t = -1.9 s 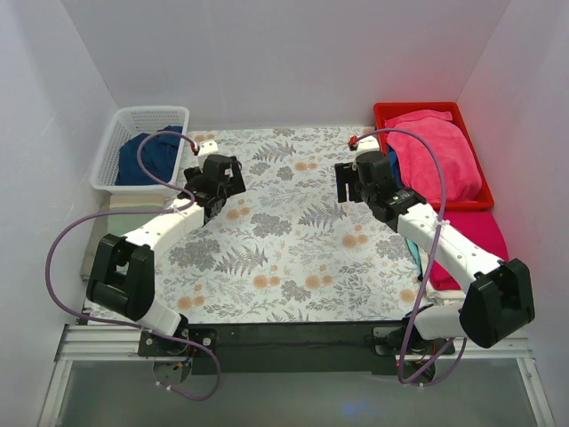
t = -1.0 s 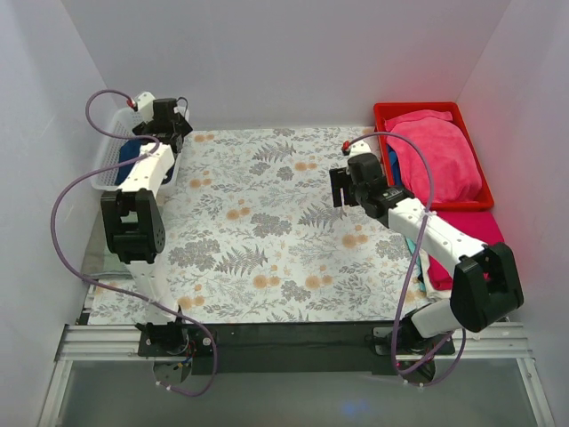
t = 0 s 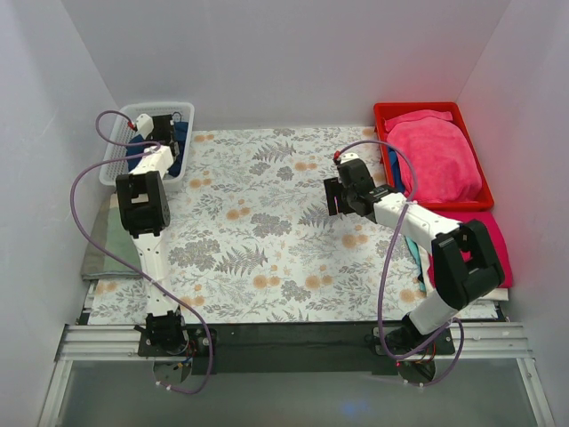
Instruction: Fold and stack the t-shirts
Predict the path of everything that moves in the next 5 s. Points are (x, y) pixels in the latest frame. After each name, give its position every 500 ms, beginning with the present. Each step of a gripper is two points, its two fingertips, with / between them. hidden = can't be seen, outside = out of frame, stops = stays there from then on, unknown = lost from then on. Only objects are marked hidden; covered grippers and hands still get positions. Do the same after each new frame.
navy blue printed t-shirt: (156, 151) (156, 139) (168, 131) (228, 141) (282, 163) (278, 214) (274, 236) (272, 236) (270, 235) (271, 235) (289, 242)
robot's left gripper: (167, 154)/(168, 152) (161, 140)/(163, 139) (145, 79)/(147, 77) (217, 59)/(220, 58) (230, 99)/(232, 100) (222, 205)/(224, 203) (198, 208)/(199, 206) (197, 211)/(198, 209) (191, 213)/(192, 211) (191, 215)/(192, 213) (208, 237)/(210, 235)
robot's right gripper: (332, 207)/(352, 202) (330, 208)/(350, 204) (328, 210)/(348, 206) (334, 203)/(354, 201) (351, 202)/(373, 203) (358, 216)/(380, 217) (340, 230)/(358, 229) (327, 215)/(345, 213) (325, 212)/(340, 211) (332, 209)/(332, 209) (378, 223)/(378, 223)

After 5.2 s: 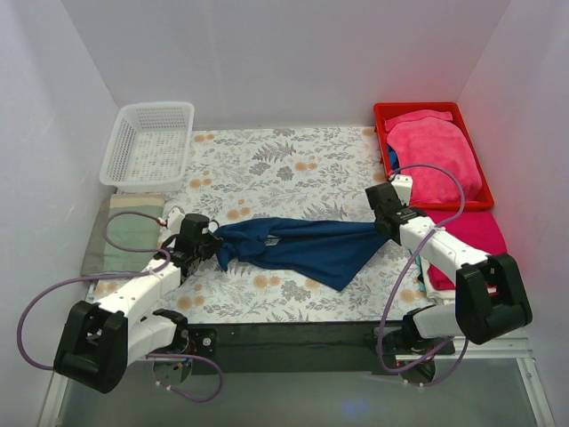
navy blue printed t-shirt: (304, 247) (308, 247) (311, 242) (313, 238) (312, 237) (306, 229) (296, 202) (277, 197) (290, 234) (297, 246) (294, 234)
robot's left gripper: (216, 242)/(220, 238) (212, 240)/(222, 230) (218, 265)/(226, 256) (227, 269)/(236, 261) (227, 265)/(230, 263) (204, 206)/(206, 204) (176, 154)/(178, 152) (117, 165)/(118, 163) (156, 160)/(158, 158) (211, 192)/(213, 191) (212, 168)/(228, 156)
robot's right gripper: (394, 226)/(394, 226) (397, 227)/(397, 227) (396, 213)/(396, 213) (388, 198)/(388, 198) (388, 198)/(388, 198) (396, 193)/(396, 193) (422, 165)/(422, 165) (458, 152)/(458, 152) (453, 133)/(453, 133) (404, 184)/(404, 184) (409, 176)/(409, 176)

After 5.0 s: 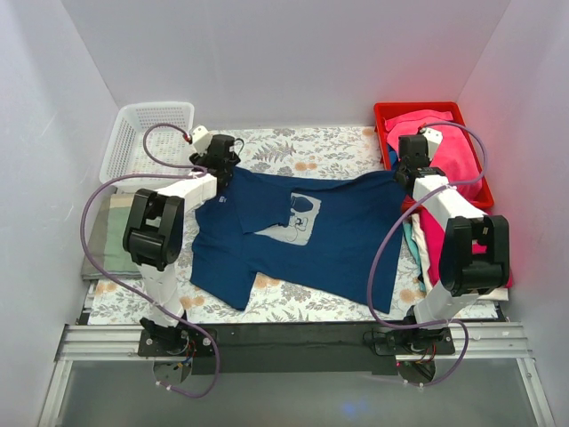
navy blue printed t-shirt: (294, 233) (294, 233) (294, 233) (294, 233) (294, 233) (294, 233) (294, 233) (296, 233) (297, 232) (298, 231) (286, 203)
robot's left gripper: (212, 168)/(228, 156) (237, 199)/(244, 195) (235, 236)/(242, 232) (237, 230)/(245, 225) (238, 233)/(247, 228) (243, 230)/(249, 226) (246, 229)/(249, 227) (245, 220)/(247, 219) (245, 213)/(247, 212) (241, 184)/(242, 184) (176, 117)/(178, 116)
robot's right gripper: (409, 176)/(409, 176) (408, 176)/(408, 176) (406, 180)/(406, 180) (405, 181)/(405, 181) (405, 182)/(405, 182) (406, 183)/(406, 183) (406, 184)/(406, 184) (408, 182)/(408, 182) (408, 182)/(408, 182) (415, 177)/(415, 177) (450, 143)/(450, 143)

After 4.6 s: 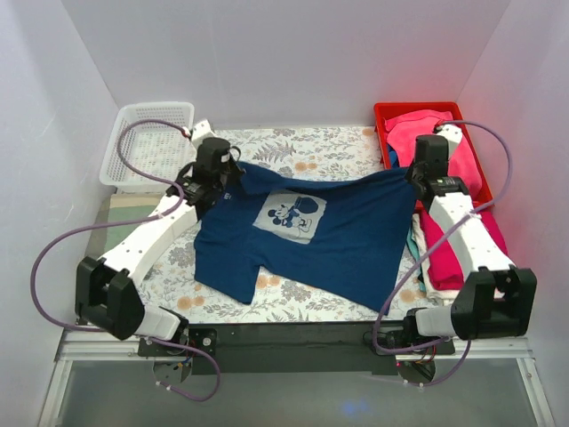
navy blue printed t-shirt: (299, 231) (283, 196) (278, 197) (286, 193) (273, 163) (264, 163) (278, 223) (289, 245) (288, 223) stops
robot's left gripper: (235, 165)/(237, 164) (155, 116)/(157, 115) (67, 115)/(69, 114) (174, 44)/(177, 43) (137, 33)/(139, 32) (28, 76)/(31, 74) (184, 49)/(187, 48) (239, 139)/(241, 139) (221, 111)/(223, 110) (221, 112)/(222, 112) (215, 114)/(217, 114)
robot's right gripper: (420, 173)/(420, 173) (456, 141)/(456, 141) (489, 135)/(489, 135) (430, 120)/(430, 120) (440, 115)/(440, 115) (471, 125)/(471, 125) (424, 141)/(424, 141) (383, 174)/(383, 174) (377, 152)/(377, 152) (382, 144)/(382, 144) (383, 148)/(383, 148)

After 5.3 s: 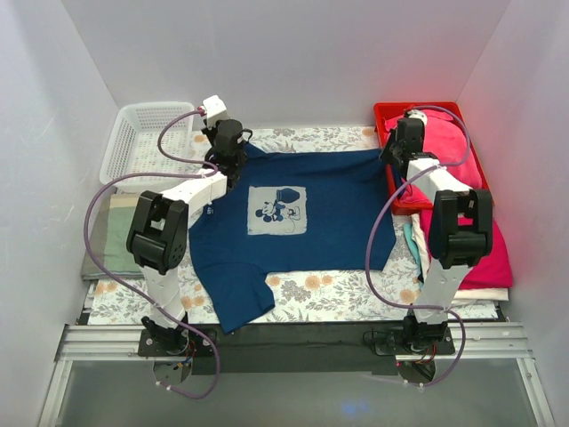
navy blue printed t-shirt: (286, 221) (285, 226) (282, 233) stops
robot's left gripper: (214, 126)/(216, 125) (209, 145)/(210, 144) (201, 176)/(203, 174) (202, 198)/(204, 197) (205, 204)/(206, 203) (204, 211)/(206, 210) (206, 190)/(208, 188) (200, 194)/(201, 193) (201, 199)/(203, 198) stops
robot's right gripper: (387, 154)/(387, 154) (388, 172)/(388, 172) (388, 187)/(388, 187) (383, 198)/(384, 199) (384, 205)/(388, 207) (327, 221)/(332, 221) (269, 210)/(272, 209) (240, 205)/(244, 204) (232, 216)/(236, 215) (226, 214)/(232, 212) (224, 213)/(229, 211)

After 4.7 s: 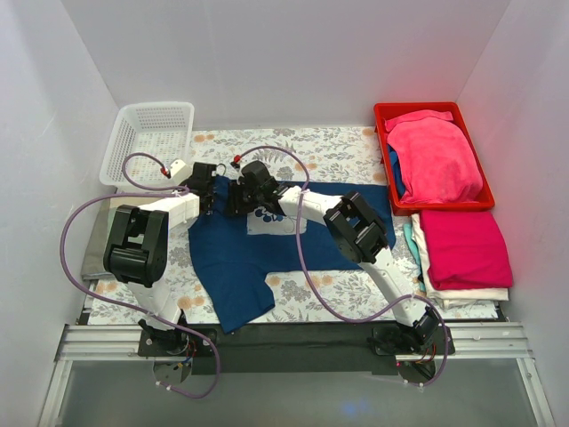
robot's left gripper: (200, 200)/(201, 199) (198, 201)/(200, 200) (197, 201)/(199, 200) (198, 201)/(199, 200) (197, 201)/(198, 199) (197, 199)/(199, 197) (196, 187)/(197, 186) (195, 179)/(196, 178) (198, 187)/(199, 186) stops
robot's right gripper: (224, 212)/(230, 211) (225, 213)/(230, 212) (227, 214)/(230, 213) (233, 213)/(233, 213) (236, 216)/(240, 214) (239, 217)/(244, 214) (239, 211)/(244, 207) (234, 212)/(241, 207) (226, 211)/(235, 205) (230, 206)/(233, 204) (231, 202)/(232, 202)

